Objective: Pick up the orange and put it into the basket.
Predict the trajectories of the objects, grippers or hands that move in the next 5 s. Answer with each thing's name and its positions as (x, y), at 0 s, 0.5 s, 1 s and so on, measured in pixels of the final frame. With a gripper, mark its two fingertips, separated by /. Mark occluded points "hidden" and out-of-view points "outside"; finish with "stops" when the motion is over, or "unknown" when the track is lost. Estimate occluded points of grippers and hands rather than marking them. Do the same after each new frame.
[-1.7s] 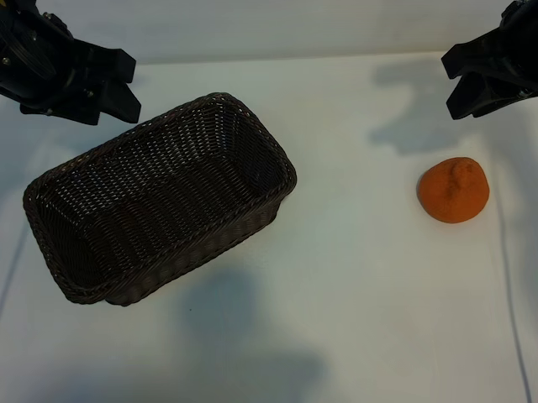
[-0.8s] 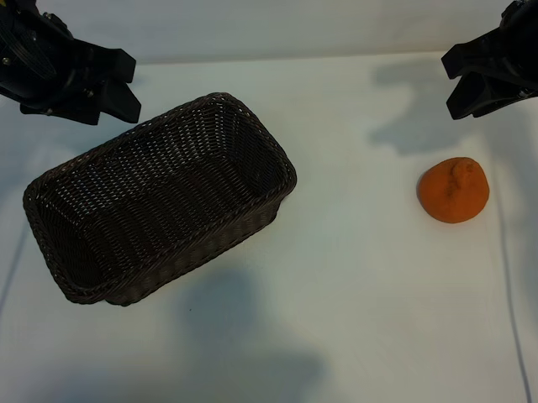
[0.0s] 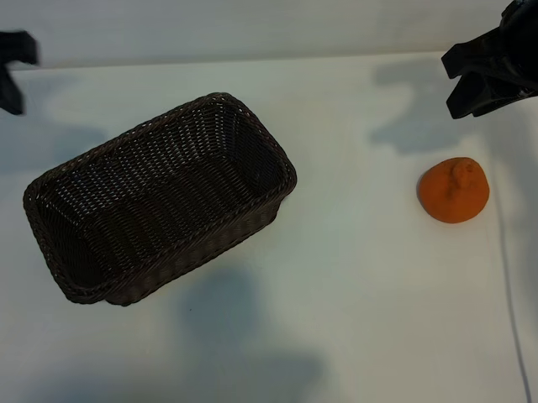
dark brown wicker basket: (160, 198) (160, 198) (160, 198) (160, 198) (160, 198) (160, 198) (160, 198) (160, 199) (172, 203) (171, 192) (166, 178)
robot's left gripper: outside/(8, 99) outside outside/(9, 176) outside/(9, 175) outside/(30, 218) outside/(39, 226) (36, 248)/(72, 228) (50, 259)/(76, 246) (66, 256)/(77, 250) (55, 206)/(66, 201) (40, 182)/(52, 178)

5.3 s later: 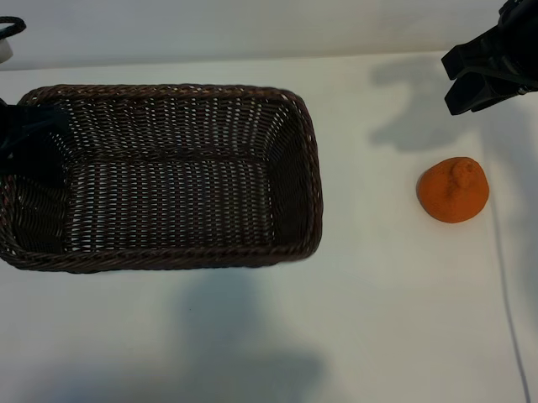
dark brown wicker basket: (160, 177) (187, 162) (230, 165) (243, 150) (251, 170) (252, 182) stops
robot's left gripper: (40, 180)/(52, 177) (65, 168)/(75, 165) (122, 173)/(131, 170) (137, 158)/(146, 155) (149, 181)/(158, 178) (154, 192)/(163, 189) (154, 189)/(163, 186) (155, 183)/(163, 180) (155, 184)/(163, 181) (155, 186)/(163, 183) (152, 187)/(160, 184)

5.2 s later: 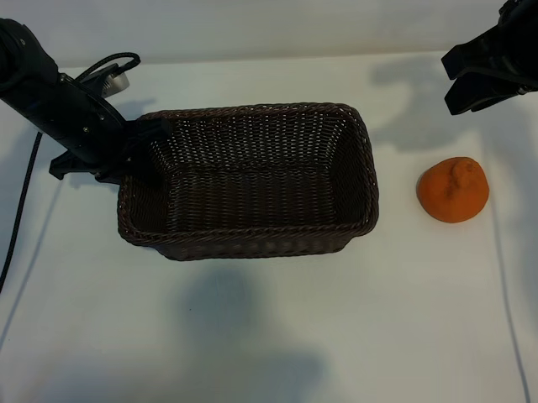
robot's left gripper: (151, 187)/(161, 184) (146, 190)/(175, 179) (138, 208)/(169, 197) (113, 202)/(147, 193) (45, 158)/(86, 151) (39, 156)/(80, 147) (67, 149)/(104, 139) (75, 145)/(111, 137) stops
robot's right gripper: (452, 105)/(469, 102) (452, 105)/(469, 102) (452, 105)/(469, 102) (452, 105)/(469, 102) (452, 105)/(469, 102) (452, 105)/(469, 102) (452, 105)/(469, 102) (459, 91)/(477, 87) (472, 103)/(514, 93) (463, 124)/(503, 114) (455, 152)/(492, 142)

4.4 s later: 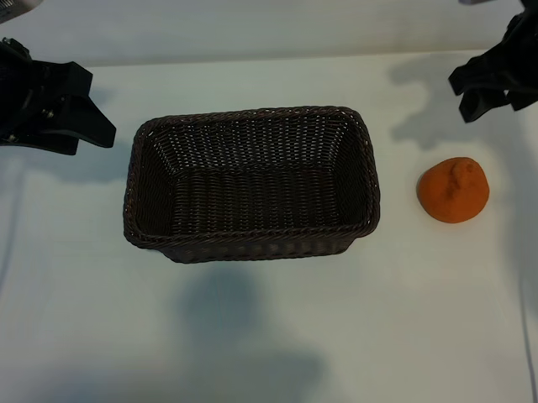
orange: (453, 190) (453, 191) (453, 192) (453, 193) (457, 190) (467, 160) (452, 119) (386, 130) (320, 142) (276, 155) (270, 171)
robot's right gripper: (467, 115)/(509, 106) (456, 149)/(493, 140) (453, 151)/(490, 142) (450, 191)/(485, 183) (464, 190)/(469, 189) (468, 155)/(473, 154) (498, 79)/(505, 78) (485, 77)/(491, 76) (347, 117)/(353, 114) (281, 132)/(287, 128) (253, 136)/(258, 133)

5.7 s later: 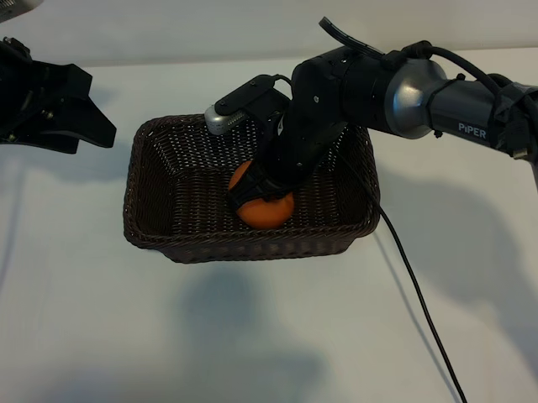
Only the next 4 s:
robot's right gripper: (263, 196)/(267, 193) (258, 208)/(279, 193) (257, 193)/(287, 171) (264, 126)/(299, 99) (324, 152)/(360, 128) (411, 125)/(452, 108) (474, 100)/(518, 91) (490, 72)/(536, 62) (500, 71)/outside

